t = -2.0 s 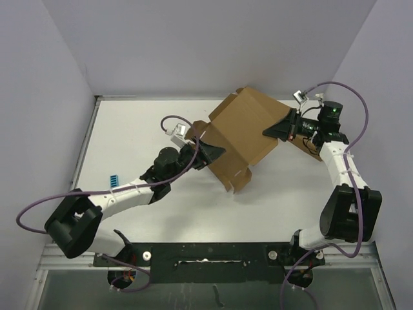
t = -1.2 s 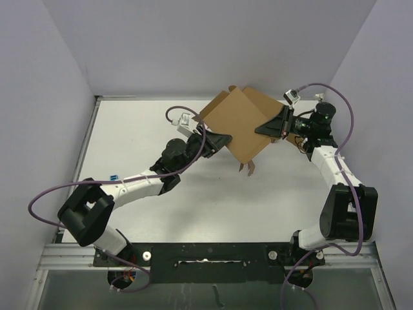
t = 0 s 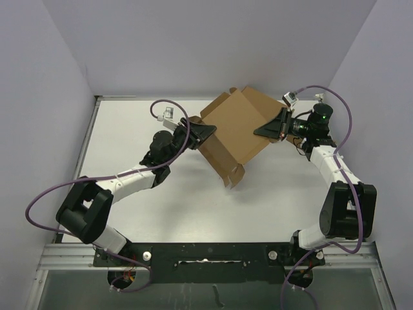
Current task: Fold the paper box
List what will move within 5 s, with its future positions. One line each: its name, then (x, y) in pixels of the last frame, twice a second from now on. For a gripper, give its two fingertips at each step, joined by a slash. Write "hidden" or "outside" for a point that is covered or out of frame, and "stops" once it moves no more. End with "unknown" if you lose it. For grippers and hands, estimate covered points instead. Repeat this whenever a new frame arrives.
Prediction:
brown cardboard box with flaps: (234, 134) (235, 128) (231, 139) (232, 137) (234, 131) (233, 137) (232, 139) (231, 145) (230, 150) (225, 157) (222, 166)
robot's left gripper: (212, 130)/(215, 126) (214, 128)/(215, 126) (229, 156)/(233, 151) (231, 157)/(234, 153) (234, 154)/(235, 153) (230, 157)/(234, 153) (169, 144)/(182, 150) (171, 143)/(183, 153) (187, 146)/(190, 150) (187, 156)/(188, 157) (183, 175)/(184, 176)
robot's right gripper: (254, 132)/(254, 132) (253, 132)/(253, 132) (253, 133)/(253, 133) (253, 133)/(253, 134) (252, 134)/(252, 134) (252, 136)/(252, 137) (256, 136)/(256, 136) (256, 142)/(257, 141) (254, 145)/(255, 144) (247, 135)/(247, 134) (239, 155)/(239, 154)

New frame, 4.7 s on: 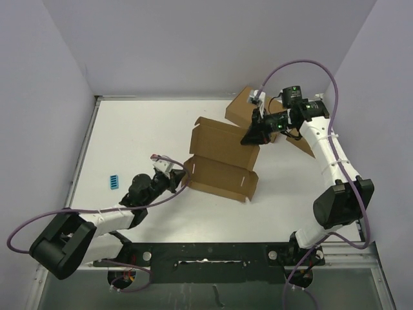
brown cardboard box with flaps: (223, 160) (222, 171) (224, 170) (223, 172) (222, 173) stops
robot's left gripper: (184, 170)/(186, 171) (184, 176)/(185, 177) (186, 177)/(187, 178) (185, 178)/(186, 179) (182, 178)/(189, 183) (168, 175)/(173, 177) (166, 175)/(171, 176) (180, 175)/(184, 180) (182, 178)/(187, 184) (184, 181)/(190, 189) (188, 179)/(194, 188)
robot's right gripper: (241, 142)/(241, 141) (240, 158)/(240, 157) (244, 156)/(244, 155) (242, 161)/(242, 161) (241, 162)/(241, 162) (241, 163)/(241, 162) stops

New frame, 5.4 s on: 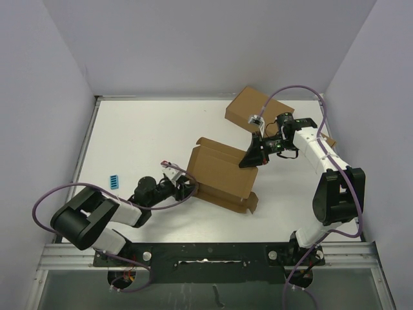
robot's left gripper: (190, 177)/(197, 184) (193, 179)/(196, 182) (192, 178)/(194, 180) (190, 178)/(194, 182) (188, 178)/(193, 181) (188, 179)/(192, 182) (187, 179)/(188, 180) (185, 178)/(186, 178) (184, 177)/(187, 178) (178, 178)/(188, 183) (170, 174)/(186, 183)

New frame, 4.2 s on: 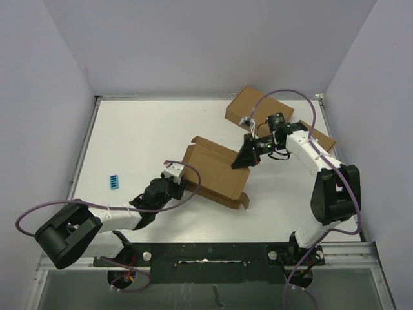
brown cardboard box with flaps: (216, 172) (220, 169) (224, 165) (228, 162) (227, 163) (226, 165) (225, 167) (224, 168) (223, 169) (217, 170) (208, 171)
robot's left gripper: (181, 178)/(186, 181) (175, 178)/(188, 185) (168, 169)/(184, 178) (160, 142)/(177, 146) (173, 120)/(180, 127) (197, 119)/(207, 134) (205, 135)/(209, 141) (209, 140)/(210, 142) (207, 140)/(208, 141) (192, 146)/(192, 147) (183, 147)/(183, 147)
robot's right gripper: (232, 166)/(232, 166) (235, 164)/(235, 164) (240, 157)/(240, 156) (247, 149)/(247, 148) (247, 149)/(247, 148) (243, 151)/(243, 150) (242, 152)/(242, 151) (241, 152)/(241, 151) (241, 151)/(241, 150) (243, 155)/(244, 141) (244, 174)/(249, 164)

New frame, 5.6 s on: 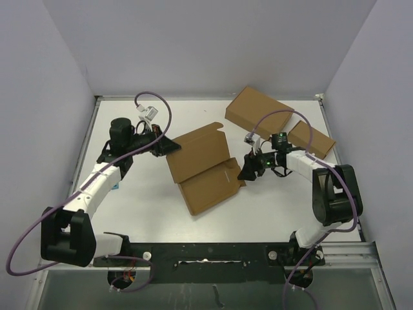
robot's right gripper: (238, 177)/(243, 172) (237, 175)/(238, 174) (240, 170)/(241, 169) (236, 171)/(237, 170) (234, 173)/(235, 172) (230, 175)/(233, 171) (233, 166)/(235, 166) (233, 167)/(234, 168) (233, 166)/(233, 167) (232, 170)/(232, 171) (227, 175)/(229, 175)

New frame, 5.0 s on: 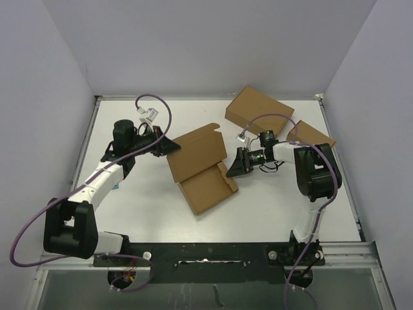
brown cardboard box with flaps: (203, 169) (202, 169) (202, 170) (202, 170) (204, 170) (204, 169) (206, 170) (206, 170) (207, 171) (208, 171) (212, 161)
robot's left gripper: (179, 146)/(180, 146) (180, 146)/(181, 146) (180, 148)/(181, 148) (180, 148)/(181, 148) (181, 148)/(182, 148) (181, 148)/(182, 148) (183, 149)/(184, 150) (184, 150)/(184, 150) (184, 150)/(184, 150) (184, 150)/(185, 150) (190, 136)/(191, 136)
robot's right gripper: (226, 175)/(229, 175) (225, 178)/(228, 175) (226, 178)/(227, 177) (227, 178)/(229, 175) (229, 176)/(230, 174) (229, 176)/(233, 172) (228, 174)/(232, 171) (229, 173)/(231, 172) (228, 176)/(232, 171) (235, 172)/(240, 164) (243, 163)/(248, 155)

